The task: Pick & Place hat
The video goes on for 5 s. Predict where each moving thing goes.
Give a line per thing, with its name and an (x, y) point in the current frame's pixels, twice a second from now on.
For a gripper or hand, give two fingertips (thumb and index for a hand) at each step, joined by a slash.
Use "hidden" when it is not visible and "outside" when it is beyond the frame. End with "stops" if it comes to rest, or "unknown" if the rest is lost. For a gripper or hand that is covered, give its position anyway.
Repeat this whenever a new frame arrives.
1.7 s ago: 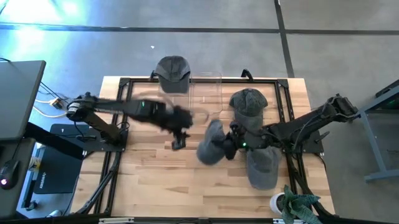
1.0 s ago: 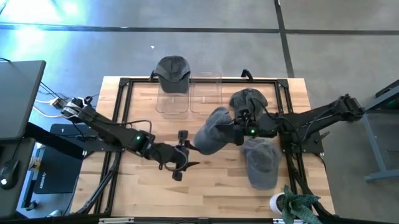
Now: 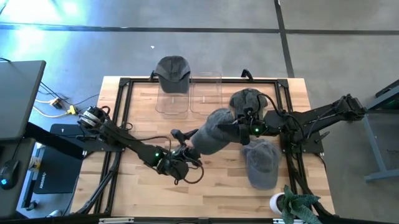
dark green-gray baseball cap: (214, 131) (214, 134) (213, 136) (213, 138) (216, 146) (217, 153) (216, 157) stops
robot's left gripper: (198, 129)/(205, 139) (206, 140)/(207, 140) (196, 140)/(196, 140) (196, 142)/(196, 142) (197, 150)/(197, 150) (208, 163)/(208, 163) (202, 168)/(202, 168) (203, 167)/(203, 167) stops
robot's right gripper: (218, 127)/(218, 127) (219, 130)/(219, 128) (240, 136)/(234, 127) (244, 135)/(242, 124) (229, 133)/(228, 122) (223, 130)/(224, 121) (232, 133)/(234, 125) (243, 132)/(241, 124) (254, 141)/(249, 132) (240, 155)/(238, 147) (251, 152)/(249, 145)

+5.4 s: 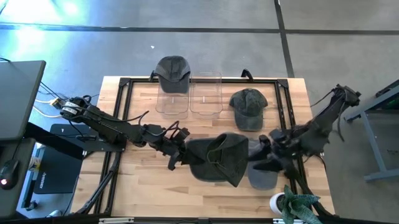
dark green-gray baseball cap: (218, 159) (213, 163) (216, 160) (218, 157) (217, 157) (217, 159) (218, 152) (219, 150) stops
robot's left gripper: (205, 163)/(205, 163) (202, 169)/(202, 169) (207, 160)/(207, 160) (205, 164)/(205, 164) (205, 163)/(205, 163) (202, 169)/(202, 169) (207, 157)/(207, 157) (207, 156)/(207, 156) (206, 157)/(206, 157) (206, 159)/(206, 159) (208, 154)/(208, 154)
robot's right gripper: (253, 168)/(248, 161) (239, 147)/(239, 147) (243, 161)/(243, 161) (235, 131)/(235, 131) (241, 153)/(241, 153) (230, 129)/(230, 129) (237, 152)/(237, 152) (231, 168)/(231, 168) (237, 144)/(237, 144) (239, 130)/(239, 130) (223, 154)/(223, 154)

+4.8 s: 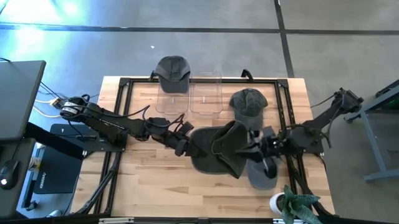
dark green-gray baseball cap: (220, 150) (219, 146) (217, 142) (217, 141) (217, 142) (218, 142) (218, 141) (219, 140) (221, 134) (223, 134) (225, 134)
robot's left gripper: (207, 156)/(207, 156) (208, 151)/(208, 151) (208, 150)/(208, 150) (208, 150)/(208, 150) (208, 151)/(208, 151) (208, 151)/(208, 151) (209, 149)/(209, 149) (209, 149)/(209, 149) (211, 144)/(211, 144) stops
robot's right gripper: (235, 152)/(235, 152) (213, 147)/(213, 147) (216, 139)/(216, 139) (212, 139)/(212, 139) (214, 140)/(214, 140) (226, 139)/(226, 139) (225, 144)/(225, 144) (249, 139)/(250, 136) (243, 134)/(246, 128) (241, 126)/(241, 124) (244, 121)/(245, 120)

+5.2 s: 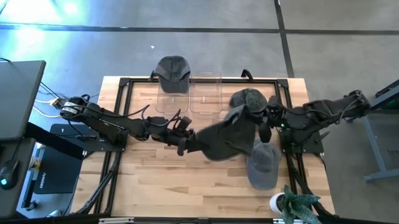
dark green-gray baseball cap: (226, 134) (221, 116) (215, 97) (210, 82) (209, 81) (209, 78) (209, 78) (208, 79) (206, 77) (205, 75) (205, 79)
hand on the left: outside outside outside outside outside (167, 222)/(162, 216) (175, 222)/(170, 215) outside outside outside outside
robot's left gripper: (210, 146)/(210, 148) (191, 137)/(195, 141) (170, 109)/(174, 113) (167, 86)/(171, 90) (177, 75)/(180, 81) (189, 73)/(192, 79) (195, 72)/(199, 78) (192, 74)/(195, 77) (192, 75)/(192, 75) (190, 72)/(190, 72) (189, 76)/(189, 76)
robot's right gripper: (245, 115)/(245, 115) (231, 96)/(232, 95) (213, 78)/(213, 77) (207, 76)/(208, 75) (210, 72)/(210, 71) (208, 69)/(208, 68) (206, 71)/(206, 69) (206, 72)/(206, 71) (218, 71)/(222, 65) (216, 82)/(221, 77) (221, 74)/(228, 70)

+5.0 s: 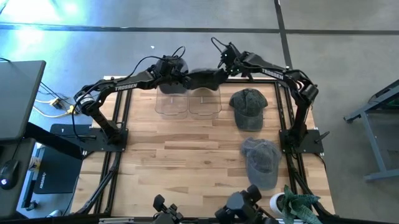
hand on the right: outside outside (221, 215)/(226, 208) outside outside outside (234, 214)/(244, 208) (232, 214)/(243, 207) stops
robot's left gripper: (189, 76)/(189, 76) (189, 75)/(189, 76) (190, 76)/(190, 76) (189, 75)/(190, 76) (189, 75)/(189, 75) (186, 73)/(187, 73) (187, 72)/(191, 71) (186, 65)/(191, 65) (190, 60)/(194, 61) (188, 64)/(193, 65) (191, 65)/(194, 67)
robot's right gripper: (221, 74)/(228, 70) (212, 71)/(217, 66) (209, 66)/(214, 61) (210, 70)/(215, 66) (219, 79)/(222, 77) (219, 72)/(219, 72) (216, 68)/(218, 67) (214, 64)/(219, 62) (213, 60)/(218, 57) (213, 62)/(217, 59) (214, 63)/(217, 60)

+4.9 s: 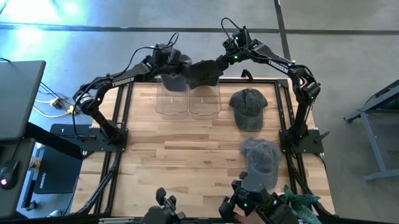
dark green-gray baseball cap: (203, 74) (204, 75) (204, 76) (204, 77) (203, 80) (205, 87) (207, 95) stops
hand on the left: outside outside outside outside outside outside outside (156, 208)/(145, 201) (155, 210)/(145, 205) (154, 213)/(145, 208) (154, 215)/(145, 210)
robot's left gripper: (190, 64)/(194, 66) (190, 69)/(193, 72) (186, 68)/(191, 70) (183, 74)/(188, 75) (183, 79)/(188, 80) (181, 80)/(183, 79) (172, 57)/(175, 60) (163, 57)/(172, 62) (169, 64)/(171, 65) (161, 70)/(161, 70) (159, 72)/(159, 72)

